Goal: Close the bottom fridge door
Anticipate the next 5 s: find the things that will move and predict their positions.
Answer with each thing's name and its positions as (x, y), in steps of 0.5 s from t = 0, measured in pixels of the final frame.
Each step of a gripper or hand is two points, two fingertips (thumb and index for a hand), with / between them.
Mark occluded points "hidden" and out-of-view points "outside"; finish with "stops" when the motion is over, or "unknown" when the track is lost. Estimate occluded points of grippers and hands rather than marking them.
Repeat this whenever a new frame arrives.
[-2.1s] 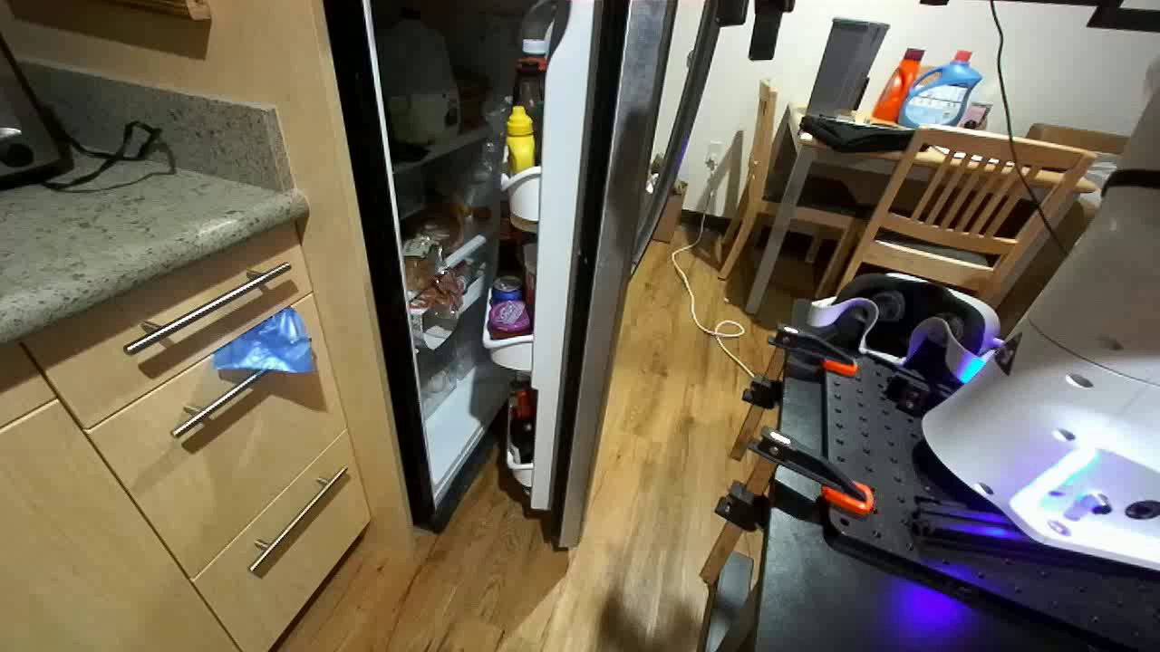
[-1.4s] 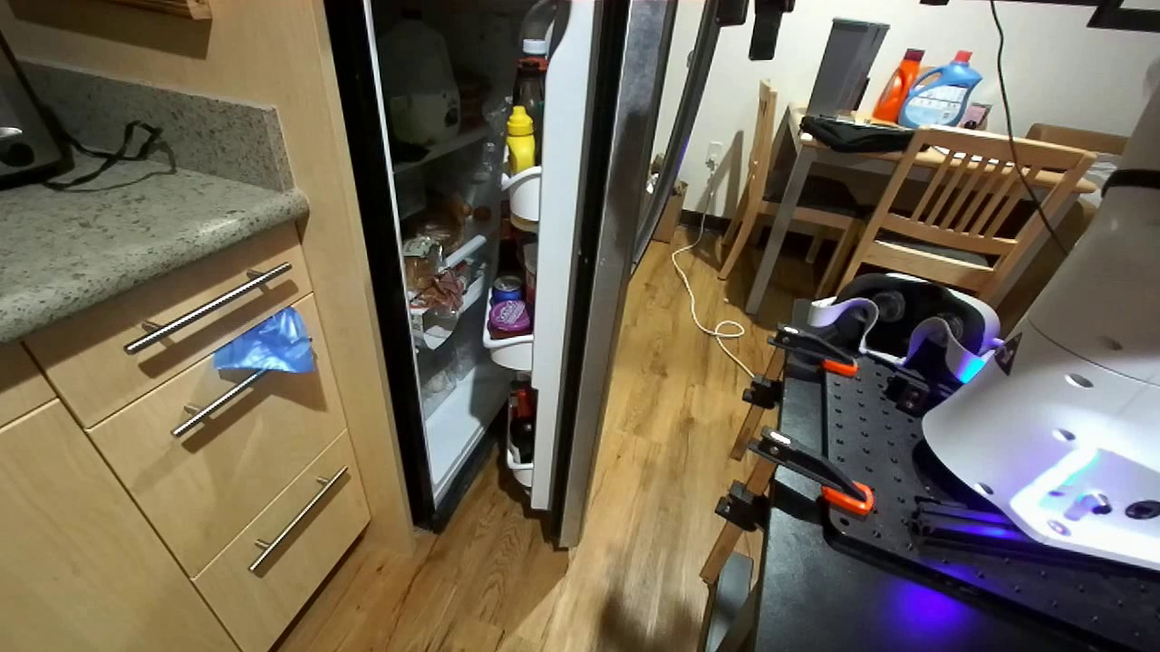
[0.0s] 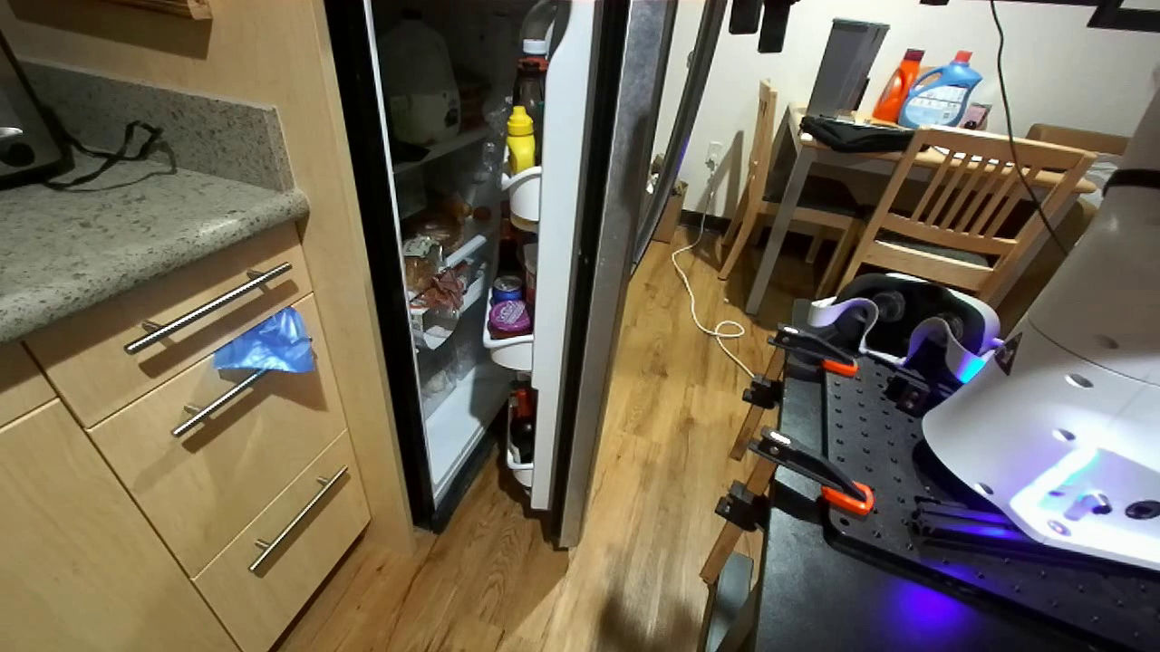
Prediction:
stainless steel fridge door: (584, 250) (584, 250) (584, 250) (584, 250) (584, 250) (581, 250) (566, 249) (547, 248) (531, 246) stops
black robot gripper: (741, 33)/(768, 51) (785, 38)/(808, 48) (808, 56)/(824, 61) (768, 31)/(778, 38) outside outside outside outside outside outside outside
human hand: outside outside outside outside outside outside outside outside (1138, 125)/(1120, 138) (1127, 133)/(1103, 142) (1093, 168)/(1062, 174)

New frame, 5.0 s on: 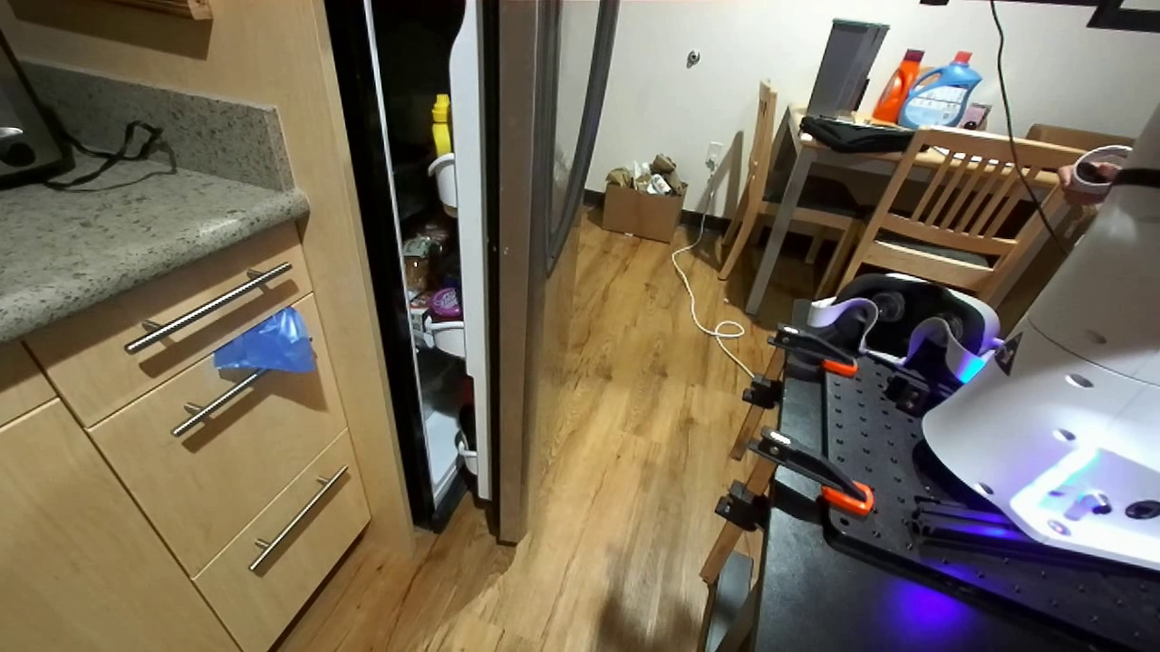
stainless steel fridge door: (522, 244) (514, 243) (505, 240) (501, 239) (499, 238) stops
human hand: (1093, 168)/(1062, 174) (1066, 170)/(1030, 177) (1058, 170)/(1029, 184) outside outside outside outside outside outside outside outside

